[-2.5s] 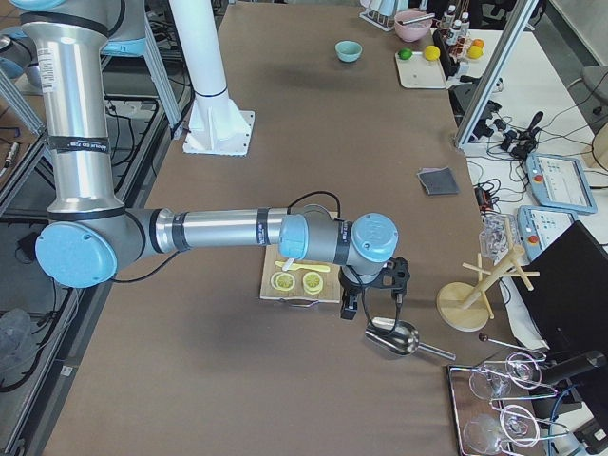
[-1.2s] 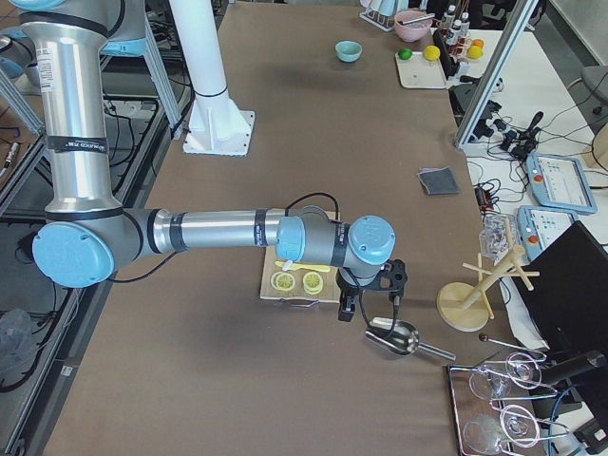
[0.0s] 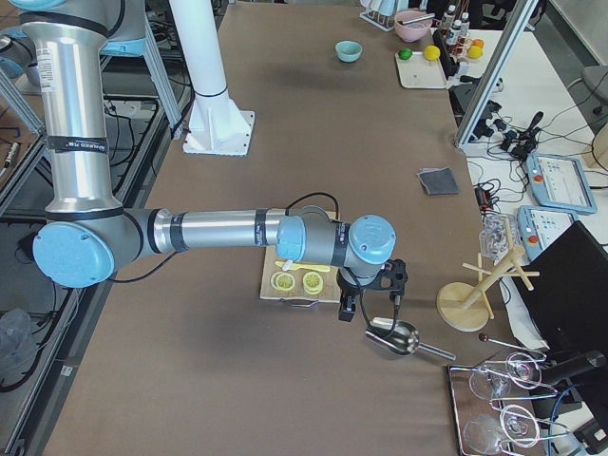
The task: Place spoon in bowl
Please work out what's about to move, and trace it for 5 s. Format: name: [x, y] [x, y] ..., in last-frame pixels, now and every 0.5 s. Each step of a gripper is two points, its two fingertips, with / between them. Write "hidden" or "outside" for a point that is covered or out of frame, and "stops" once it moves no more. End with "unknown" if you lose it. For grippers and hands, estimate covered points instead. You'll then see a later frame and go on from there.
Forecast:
light green bowl: [349, 51] [349, 51] [349, 51] [349, 51] [349, 51] [349, 51] [348, 51] [346, 50] [344, 49] [355, 52] [368, 66]
robot's left gripper: outside outside/[343, 0] outside/[344, 0] outside/[349, 1] [356, 16]/[352, 23] [356, 31]/[352, 38] [352, 40]/[348, 46] [348, 46]/[345, 50] [344, 49]/[343, 49] [359, 44]/[359, 44] [362, 77]/[362, 77]
robot's right gripper: [347, 278]/[343, 312] [346, 278]/[342, 312] [346, 277]/[342, 311] [351, 272]/[349, 306] [354, 259]/[354, 293] [354, 258]/[353, 291] [354, 256]/[354, 290] [354, 254]/[353, 287] [355, 251]/[353, 285] [356, 244]/[353, 277] [356, 240]/[354, 273]

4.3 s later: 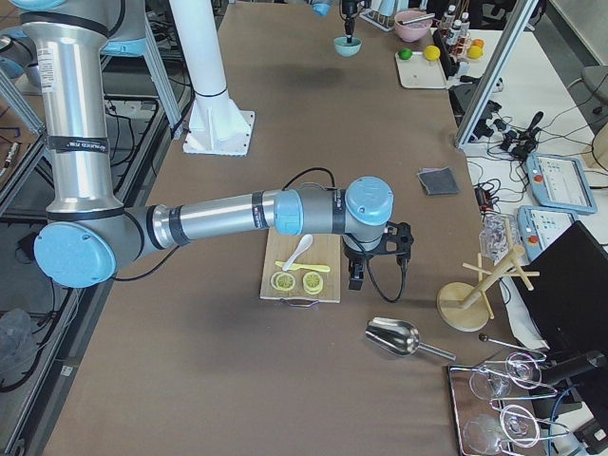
light green bowl: [348, 47] [364, 59] [359, 82] [341, 112] [335, 123] stops
robot's left gripper: [348, 44]/[348, 45] [366, 56]/[366, 56] [348, 99]/[348, 99] [334, 114]/[334, 115] [334, 115]/[334, 117] [341, 100]/[341, 108] [350, 85]/[351, 91] [352, 80]/[354, 86] stops
robot's right gripper: [355, 248]/[353, 281] [356, 242]/[353, 275] [357, 238]/[356, 271] [358, 237]/[357, 270] [358, 237]/[359, 269] [356, 222]/[357, 254] [330, 211]/[338, 236] [304, 228]/[320, 248] [294, 241]/[311, 259] [289, 241]/[306, 258] [290, 247]/[303, 258]

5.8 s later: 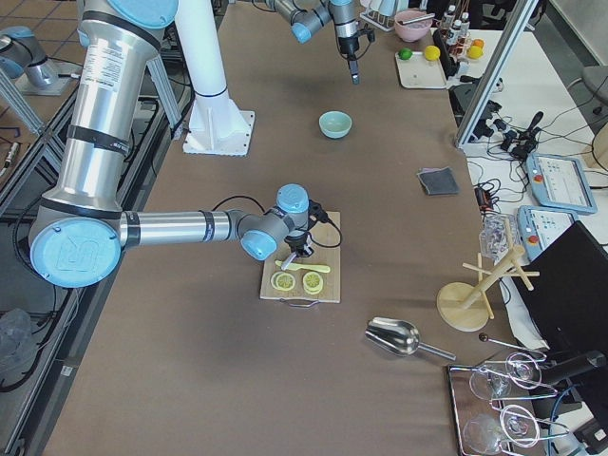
white spoon: [297, 250] [316, 215] [335, 181] [340, 150] [333, 122] [335, 118] [338, 118] [338, 120] [333, 124] stops
robot's left gripper: [352, 79]/[354, 86] [352, 78]/[353, 85] [353, 67]/[352, 75] [362, 46]/[358, 54] [370, 30]/[366, 36] [371, 27]/[368, 34] [373, 25]/[371, 32] [375, 25]/[372, 32] stops
robot's right gripper: [295, 250]/[299, 254] [301, 231]/[305, 235] [330, 191]/[333, 195] [341, 141]/[343, 145] [329, 121]/[331, 125] [333, 113]/[334, 116] [337, 113]/[338, 116] [336, 119]/[337, 122] [331, 124]/[332, 127] [328, 122]/[330, 128] [342, 113]/[346, 128]

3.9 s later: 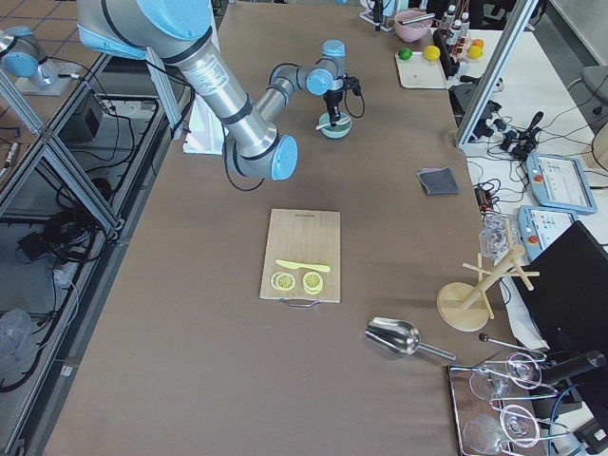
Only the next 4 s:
robot's left gripper: [377, 26]/[374, 33] [378, 26]/[375, 33] [378, 26]/[376, 33] [379, 24]/[376, 31] [383, 21]/[380, 29] [375, 14]/[372, 24] outside/[361, 2] outside outside
robot's right gripper: [332, 123]/[333, 126] [329, 123]/[330, 127] [333, 112]/[337, 125] [372, 134]/[376, 151] [391, 165]/[392, 186] [373, 211]/[374, 236] [332, 269]/[331, 300] [317, 289]/[311, 323] [318, 287]/[314, 321]

